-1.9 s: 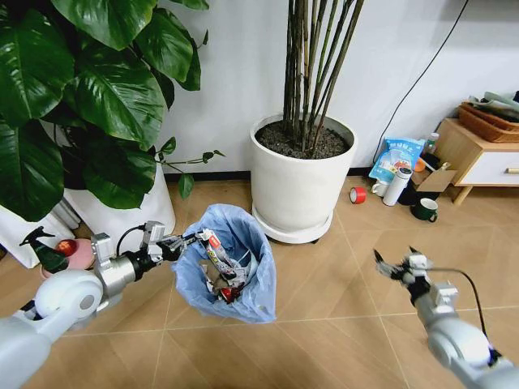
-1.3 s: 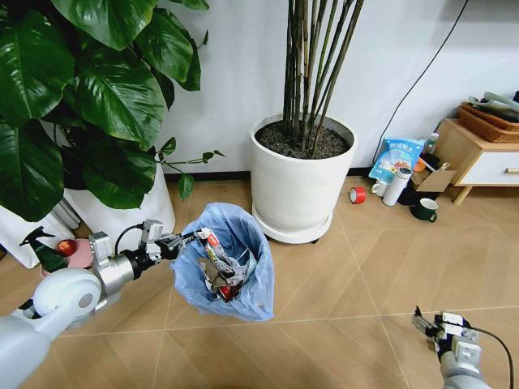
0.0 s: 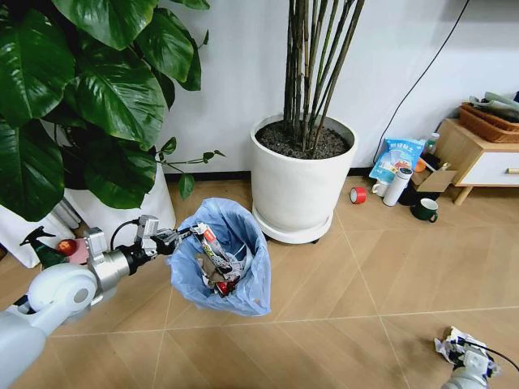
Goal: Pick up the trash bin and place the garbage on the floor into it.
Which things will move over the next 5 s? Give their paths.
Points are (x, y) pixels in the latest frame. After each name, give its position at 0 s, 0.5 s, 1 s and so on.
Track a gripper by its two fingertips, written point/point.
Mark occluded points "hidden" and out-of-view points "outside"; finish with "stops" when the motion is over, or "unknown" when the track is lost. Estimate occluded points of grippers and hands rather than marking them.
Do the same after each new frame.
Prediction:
trash bin with blue liner: (221, 257) (221, 255) (221, 256) (221, 261) (228, 260) (236, 259) (239, 254) (239, 252) (226, 250) (196, 248) (176, 255)
crumpled white paper: (459, 347) (458, 346) (455, 341) (388, 254) (326, 228) (264, 203) (243, 231) (247, 251) (234, 253) (205, 251) (185, 256)
robot's left gripper: (195, 229)/(195, 229) (195, 227)/(195, 227) (196, 229)/(196, 229) (196, 234)/(196, 234) (206, 239)/(206, 239) (212, 232)/(212, 232) (214, 227)/(215, 227) (216, 224)/(216, 224) (201, 225)/(201, 225) (165, 226)/(165, 226) (150, 233)/(150, 233)
robot's right gripper: (485, 354)/(456, 342) (470, 349)/(462, 346) (459, 338)/(458, 338) (390, 252)/(390, 252) (330, 197)/(330, 197) (280, 206)/(280, 206) (262, 228)/(262, 228) (270, 224)/(264, 234) (310, 195)/(292, 210) (364, 194)/(339, 201) (430, 223)/(397, 226)

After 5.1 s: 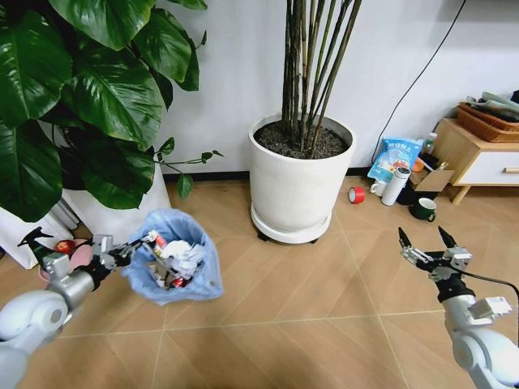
trash bin with blue liner: (173, 257) (154, 267) (149, 277) (152, 277) (154, 276) (156, 275) stops
crumpled white paper: (182, 258) (162, 268) (158, 276) (161, 276) (163, 275) (165, 274) stops
robot's left gripper: (143, 240)/(143, 240) (114, 252)/(115, 252) (113, 264)/(113, 264) (116, 264)/(116, 264) (118, 263)/(118, 263) stops
robot's right gripper: (437, 228)/(403, 230) (456, 254)/(418, 250) (468, 271)/(429, 263) (460, 271)/(422, 264) (457, 270)/(420, 264) (459, 271)/(420, 265) (458, 271)/(419, 266) (457, 271)/(418, 267) stops

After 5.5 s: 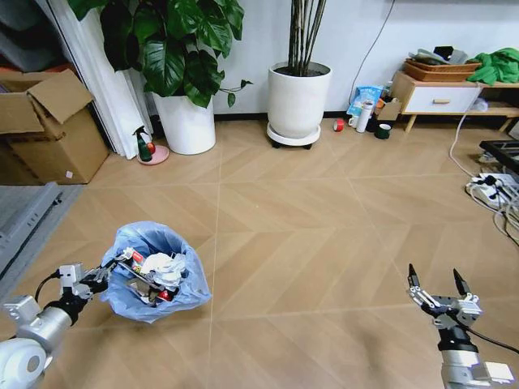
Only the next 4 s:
trash bin with blue liner: (156, 271) (154, 275) (152, 278) (141, 284) (130, 288) (138, 281) stops
crumpled white paper: (164, 269) (162, 273) (160, 276) (149, 280) (137, 280) (144, 270) stops
robot's left gripper: (118, 258)/(118, 258) (118, 258)/(118, 258) (119, 262)/(119, 262) (101, 280)/(101, 280) (87, 289)/(88, 289) (91, 282)/(107, 280) (71, 258)/(105, 254) (61, 230)/(99, 228) (61, 240)/(98, 237)
robot's right gripper: (451, 270)/(413, 267) (451, 270)/(413, 267) (452, 270)/(414, 267) (458, 266)/(418, 264) (457, 266)/(417, 266) (456, 266)/(417, 266) (479, 261)/(435, 258) (503, 238)/(452, 235) (458, 233)/(418, 233)

